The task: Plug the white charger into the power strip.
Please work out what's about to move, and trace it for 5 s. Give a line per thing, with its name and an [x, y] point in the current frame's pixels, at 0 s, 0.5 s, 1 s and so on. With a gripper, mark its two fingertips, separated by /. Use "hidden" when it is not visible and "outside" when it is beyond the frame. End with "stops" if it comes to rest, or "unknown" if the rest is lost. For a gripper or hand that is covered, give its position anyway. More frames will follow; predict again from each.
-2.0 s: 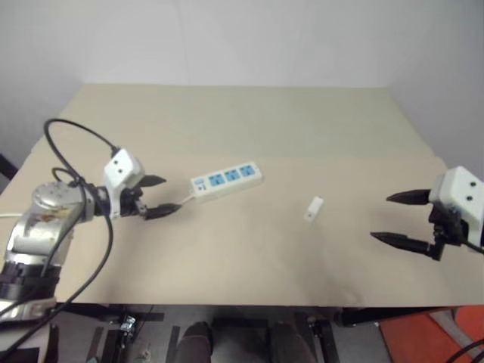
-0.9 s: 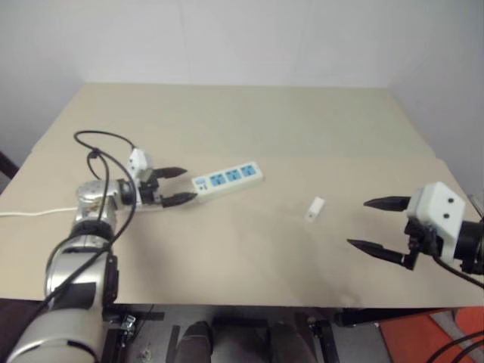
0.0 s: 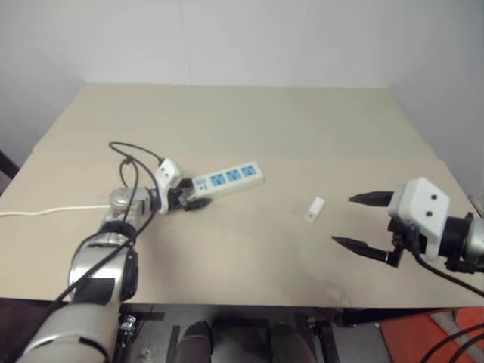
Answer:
white power strip with blue sockets: [228, 181] [232, 189] [236, 202] [237, 208] [236, 208] [236, 208] [236, 208] [236, 206] [237, 206] [243, 218] [243, 225]
left gripper: [203, 181]/[213, 200] [205, 188]/[213, 208] [207, 195]/[213, 221] [210, 193]/[216, 222] [204, 195]/[207, 224] [206, 198]/[210, 226] [211, 195]/[216, 222] [214, 197]/[219, 222] [214, 197]/[220, 221] [219, 204]/[221, 231] [219, 210]/[220, 237]
right gripper: [348, 200]/[331, 237] [332, 205]/[317, 242] [314, 211]/[301, 247] [307, 215]/[297, 252] [312, 215]/[301, 251] [314, 215]/[302, 252] [317, 219]/[304, 255] [321, 216]/[307, 253] [325, 208]/[316, 247] [301, 194]/[321, 222] [305, 200]/[333, 213]

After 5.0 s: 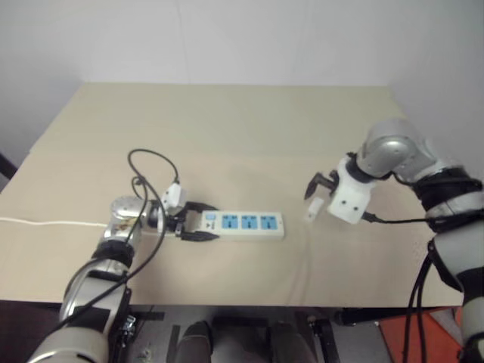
white power strip with blue sockets: [243, 225] [243, 225] [241, 225] [241, 225] [241, 225] [242, 226] [246, 229] [250, 232] stops
white charger: [313, 209] [313, 209] [313, 209] [314, 209] [310, 202] [279, 172] [259, 179] [247, 201] [238, 213] stops
left gripper: [219, 210]/[220, 237] [219, 210]/[220, 237] [217, 211]/[219, 237] [216, 211]/[218, 238] [216, 211]/[217, 238] [219, 211]/[219, 238] [225, 212]/[223, 240] [228, 215]/[225, 243] stops
right gripper: [305, 200]/[333, 213] [299, 203]/[330, 215] [295, 204]/[327, 216] [305, 210]/[319, 214] [302, 202]/[313, 206] [274, 165]/[270, 177] [255, 170]/[249, 180] [243, 194]/[239, 204] [234, 207]/[230, 217] [232, 210]/[228, 220] [232, 211]/[228, 221]

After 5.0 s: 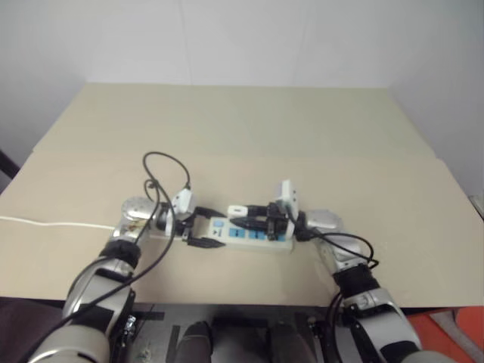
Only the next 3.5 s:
left gripper: [228, 217]/[225, 245] [227, 217]/[226, 245] [226, 218]/[226, 245] [227, 218]/[227, 245] [226, 218]/[226, 245] [226, 217]/[224, 246] [205, 214]/[203, 246] [175, 211]/[172, 245]
right gripper: [232, 211]/[228, 221] [233, 212]/[230, 222] [233, 212]/[229, 224] [240, 209]/[236, 227] [249, 208]/[245, 234] [257, 206]/[253, 235] [283, 203]/[278, 233] [309, 202]/[306, 234]

